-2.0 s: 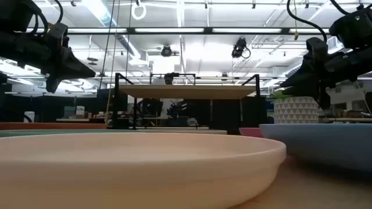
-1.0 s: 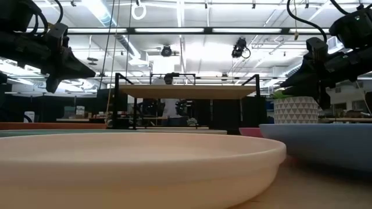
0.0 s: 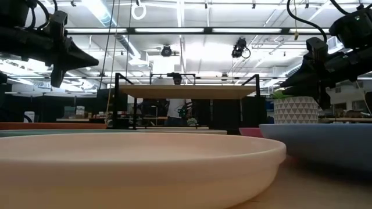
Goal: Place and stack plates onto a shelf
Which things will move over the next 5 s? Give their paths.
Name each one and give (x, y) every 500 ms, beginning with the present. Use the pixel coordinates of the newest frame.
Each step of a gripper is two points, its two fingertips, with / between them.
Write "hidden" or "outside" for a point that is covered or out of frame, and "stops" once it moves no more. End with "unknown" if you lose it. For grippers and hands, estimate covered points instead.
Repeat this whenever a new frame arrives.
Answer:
robot's left gripper: (98, 63)/(98, 63) (99, 35)/(99, 35) (84, 5)/(84, 5) outside outside (98, 6)/outside stops
robot's right gripper: (280, 87)/(281, 93) (276, 79)/(278, 85) (286, 14)/(283, 22) outside/(284, 5) (277, 31)/(278, 36) (292, 78)/(295, 82) (300, 101)/(306, 109) (309, 101)/(307, 108) (331, 127)/(315, 126) (335, 147)/(322, 141) (331, 145)/(328, 144)

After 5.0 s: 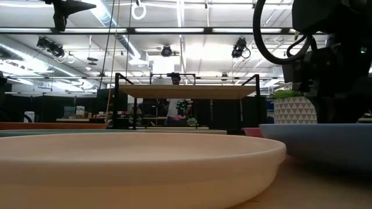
magenta plate: (293, 138) (282, 91) (220, 34) (218, 55) (217, 76) (216, 81) stops
green plate: (64, 141) (64, 141) (64, 141) (64, 141) (64, 141) (64, 141) (64, 141) (64, 141) (64, 141) (65, 141) (67, 133)
robot's left gripper: (98, 6)/outside (98, 6)/outside (98, 6)/outside (98, 7)/outside (98, 6)/outside (102, 6)/outside (113, 8)/outside (59, 48)/(36, 27) (36, 113)/(4, 106) (40, 138)/(14, 140) (26, 144)/(25, 144)
robot's right gripper: (331, 145)/(328, 144) (309, 71)/(307, 72) (242, 24)/(240, 24) (230, 68)/(229, 67) (229, 75)/(228, 74) (234, 52)/(232, 52) (231, 8)/(232, 12) outside stops

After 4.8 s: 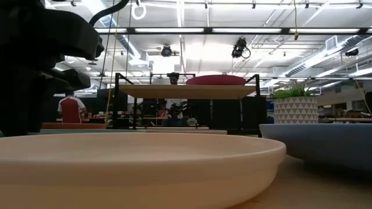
green plate: (66, 141) (70, 121) (101, 104) (131, 88) (153, 78) (161, 80) stops
peach plate: (128, 172) (137, 174) stops
robot's left gripper: (26, 145)/(20, 146) (15, 113)/(15, 113) outside (143, 52)/(143, 52) (145, 77)/(145, 77) (152, 77)/(152, 77) (155, 76)/(153, 75) (157, 29)/(157, 24) (136, 8)/(137, 2) outside outside
robot's right gripper: outside outside outside outside outside outside outside (219, 33)/(221, 35) (201, 68)/(202, 69) (195, 79)/(196, 80) (191, 78)/(193, 79)

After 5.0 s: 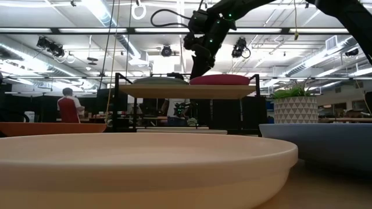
beige plate: (182, 136) (182, 136) (182, 136) (182, 136) (181, 136) (179, 127) (176, 81) (174, 35) (168, 46) (162, 71) (161, 80)
robot's left gripper: outside outside (149, 37)/(145, 27) (165, 99)/(159, 93) (167, 126)/(162, 126) (160, 142)/(158, 143) (158, 52)/(158, 52) (166, 0)/(165, 0) (157, 47)/(157, 47) (157, 72)/(157, 72) (157, 71)/(157, 70)
robot's right gripper: (191, 78)/(193, 79) (210, 34)/(212, 38) (233, 2)/(235, 7) outside/(241, 5) outside/(240, 3) outside outside/(241, 3) (239, 2)/(241, 5) outside outside outside

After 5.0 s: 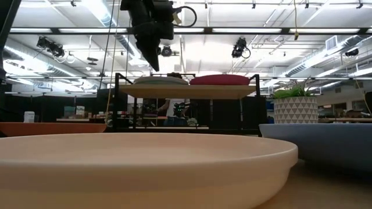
robot's left gripper: (157, 71)/(157, 70) (160, 53)/(161, 51) (154, 12)/(154, 10) outside outside outside (148, 26)/(149, 25) (162, 73)/(163, 72) (170, 80)/(171, 79) (174, 70)/(175, 69) (166, 10)/(166, 7)
robot's right gripper: outside (226, 15)/(230, 18) (218, 54)/(221, 56) (217, 76)/(220, 77) (217, 83)/(220, 85) (212, 77)/(215, 78) (223, 39)/(226, 42) (233, 13)/(235, 17) (232, 9)/(234, 13) (231, 7)/(233, 12) (251, 18)/(250, 26)

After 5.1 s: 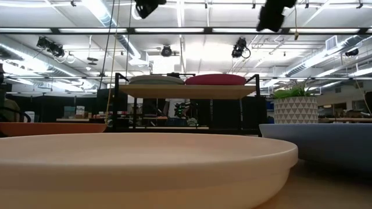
blue plate: (340, 146) (340, 146) (340, 146) (340, 146) (307, 121) (265, 89) (224, 57) (217, 71) (217, 73) stops
robot's left gripper: (164, 2)/outside outside (135, 3)/outside (133, 7)/(132, 3) (132, 8)/(132, 4) (133, 9)/(133, 5) (135, 6)/(135, 3) (136, 7)/(136, 4) (136, 8)/(136, 4) (97, 42)/(97, 39) (74, 74)/(74, 71)
robot's right gripper: (261, 21)/(258, 31) (304, 54)/(299, 68) (326, 97)/(314, 114) (338, 139)/(324, 145) (319, 132)/(318, 133) (258, 73)/(258, 74) (233, 52)/(233, 52) (238, 75)/(238, 75) (235, 76)/(238, 79) (231, 42)/(233, 44) (221, 4)/(223, 8)

